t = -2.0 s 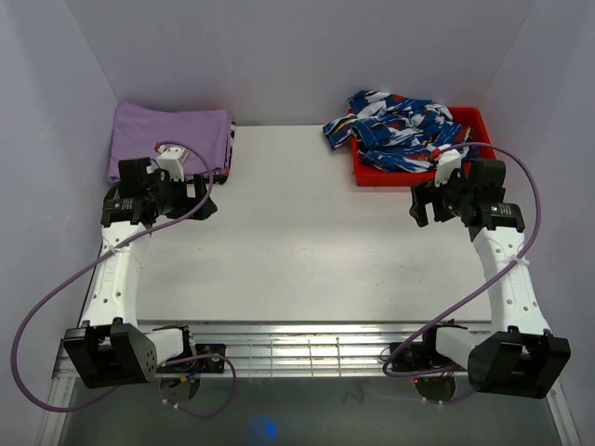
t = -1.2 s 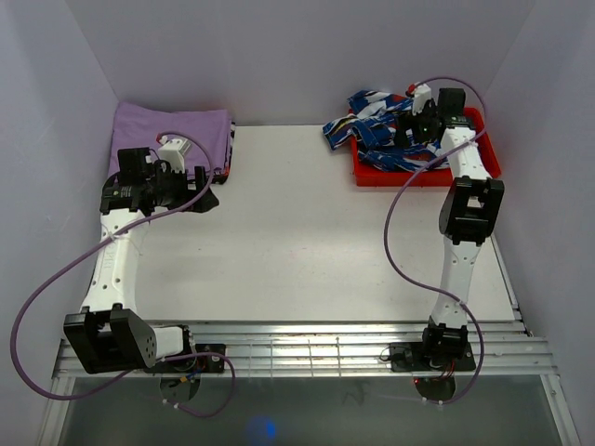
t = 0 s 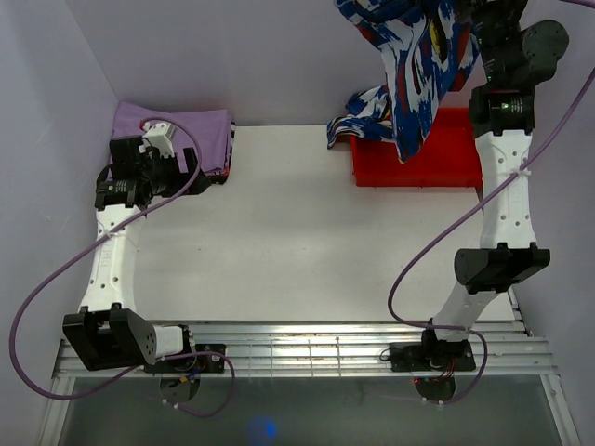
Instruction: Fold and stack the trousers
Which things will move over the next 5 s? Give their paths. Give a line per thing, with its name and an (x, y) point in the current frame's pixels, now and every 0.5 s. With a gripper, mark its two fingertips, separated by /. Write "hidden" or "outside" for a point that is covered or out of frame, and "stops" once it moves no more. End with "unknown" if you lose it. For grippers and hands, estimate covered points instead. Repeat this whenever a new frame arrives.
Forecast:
blue patterned trousers: (412, 67) (349, 93) (379, 186) (414, 208) (422, 207) (411, 214) (333, 236) (302, 254) stops
robot's left gripper: (181, 183)/(209, 181) (208, 188)/(231, 199) (267, 196)/(276, 223) (320, 260)/(313, 288) (330, 255)/(324, 284) (337, 264)/(334, 270) (215, 229)/(215, 229) (185, 253)/(185, 253) (186, 250)/(186, 250) stops
robot's right gripper: outside outside (444, 53)/(448, 52) (484, 109)/(487, 109) (486, 115)/(490, 115) (481, 120)/(484, 120) (433, 161)/(436, 161) (422, 210)/(461, 198) (389, 184)/(410, 165) (423, 210)/(442, 201) (421, 209)/(437, 210)

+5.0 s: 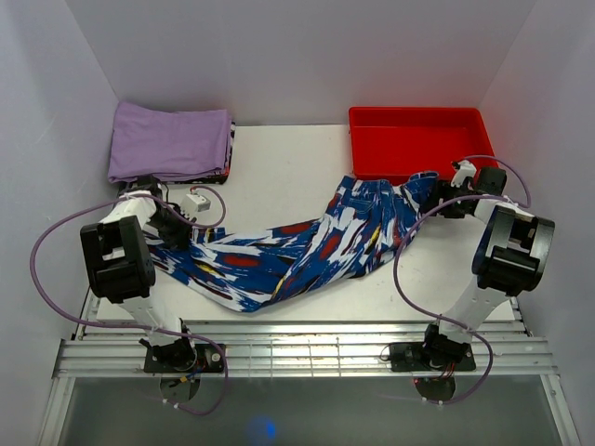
blue patterned trousers: (303, 251) (310, 253) (311, 262) (311, 262) (311, 262) (311, 262) (311, 262) (316, 258) (329, 246) (327, 240) (325, 234)
robot's left gripper: (187, 248)/(187, 248) (190, 246)/(190, 246) (178, 224)/(194, 237) (151, 235)/(163, 253) (150, 242)/(158, 263) (152, 246)/(157, 269) (157, 252)/(160, 273) (160, 258)/(160, 258) (135, 251)/(135, 251) (120, 231)/(120, 231) (163, 185)/(167, 188)
robot's right gripper: (421, 209)/(437, 210) (459, 221)/(459, 221) (468, 218)/(488, 217) (364, 233)/(364, 207) (352, 226)/(341, 208) (362, 229)/(349, 215) (361, 227)/(361, 227) (379, 202)/(379, 202) (420, 184)/(420, 184) (438, 189)/(438, 189) (416, 173)/(420, 162)

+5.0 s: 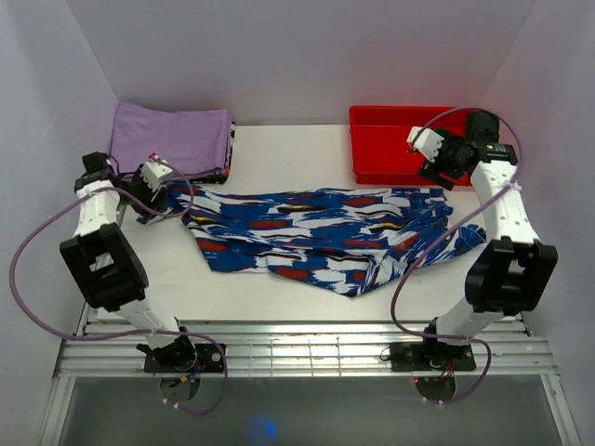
blue patterned trousers: (325, 234) (325, 234) (325, 234) (324, 236) (324, 235) (332, 229) (323, 224) stops
robot's left gripper: (157, 193)/(168, 208) (195, 235)/(196, 256) (210, 241)/(209, 249) (209, 250)/(209, 250) (206, 244)/(206, 244) (192, 229)/(192, 229) (179, 229)/(179, 229) (187, 211)/(192, 208) (160, 219)/(172, 233) (197, 233)/(199, 254) (198, 252)/(198, 252)
robot's right gripper: (435, 179)/(446, 154) (446, 242)/(451, 221) (454, 238)/(464, 216) (484, 237)/(503, 219) (469, 245)/(480, 224) (482, 225)/(483, 224) (484, 241)/(484, 240) (481, 247)/(482, 247) stops

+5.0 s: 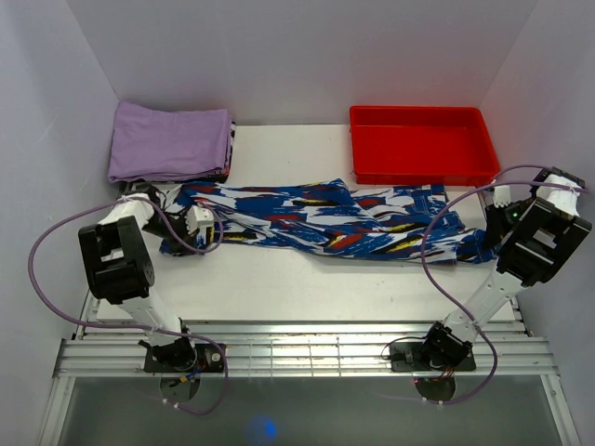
blue patterned trousers: (322, 223) (313, 229) (317, 241) (322, 252) (322, 252) (321, 252) (319, 256) (319, 256) (319, 256) (316, 257) (313, 258)
robot's left gripper: (195, 251)/(195, 251) (132, 235)/(132, 235) (123, 260)/(123, 260) (116, 245)/(136, 238) (137, 267)/(148, 269) (148, 295)/(156, 294) (121, 279)/(137, 284) (132, 193)/(151, 200) (161, 202)/(163, 203) (133, 193)/(133, 193) (139, 210)/(139, 210)
robot's right gripper: (484, 248)/(485, 248) (493, 246)/(493, 246) (483, 298)/(484, 298) (485, 291)/(508, 292) (496, 254)/(510, 249) (451, 255)/(457, 252) (452, 256)/(457, 253) (454, 217)/(463, 210) (448, 228)/(459, 222) (453, 234)/(462, 229) (456, 228)/(465, 223)

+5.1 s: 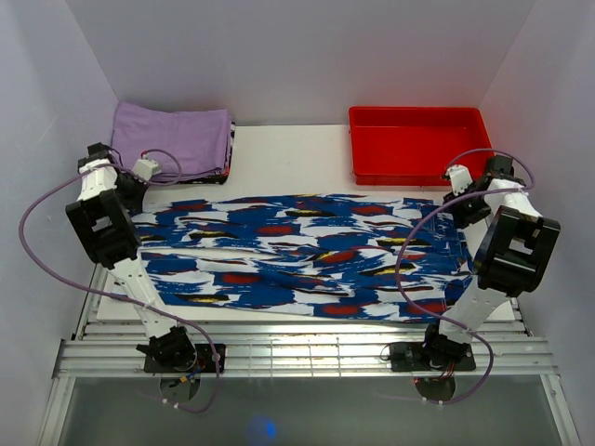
blue patterned trousers: (312, 258) (312, 258) (312, 258) (315, 253) (320, 243) (325, 233) (316, 246) (310, 260) (311, 265) (313, 257) (316, 244)
robot's left gripper: (140, 211)/(140, 211) (142, 209)/(142, 209) (142, 210)/(142, 210) (141, 208)/(141, 208) (135, 170)/(135, 170) (117, 160)/(117, 160) (97, 205)/(97, 205) (113, 301)/(113, 301) (119, 311)/(119, 311) (134, 292)/(134, 292) (136, 237)/(136, 237)
robot's right gripper: (456, 226)/(467, 220) (456, 203)/(470, 193) (444, 210)/(452, 197) (441, 206)/(441, 206) (467, 172)/(467, 172) (473, 163)/(473, 163) (479, 202)/(479, 202) (462, 277)/(462, 276) (464, 278)/(464, 277) (470, 269)/(470, 269) (469, 270)/(469, 270)

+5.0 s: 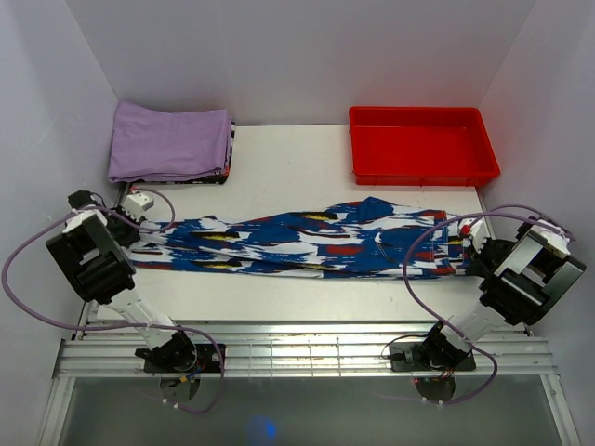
blue patterned trousers: (316, 244) (318, 243) (320, 245) (319, 253) (319, 253) (319, 253) (319, 253) (319, 253) (319, 254) (317, 259) (317, 259)
robot's left gripper: (137, 238)/(137, 238) (128, 226)/(128, 226) (140, 262)/(145, 266) (107, 256)/(128, 272) (158, 269)/(176, 280) (139, 254)/(163, 253) (139, 260)/(161, 251) (132, 264)/(153, 253) (127, 270)/(148, 258) (130, 275)/(149, 264) (148, 268)/(148, 268)
robot's right gripper: (468, 272)/(468, 272) (476, 252)/(476, 252) (480, 250)/(480, 250) (477, 262)/(484, 250) (444, 237)/(451, 223) (402, 252)/(406, 242) (341, 270)/(340, 262) (324, 280)/(323, 275) (325, 271)/(325, 271) (333, 287)/(333, 287) (333, 285)/(333, 285)

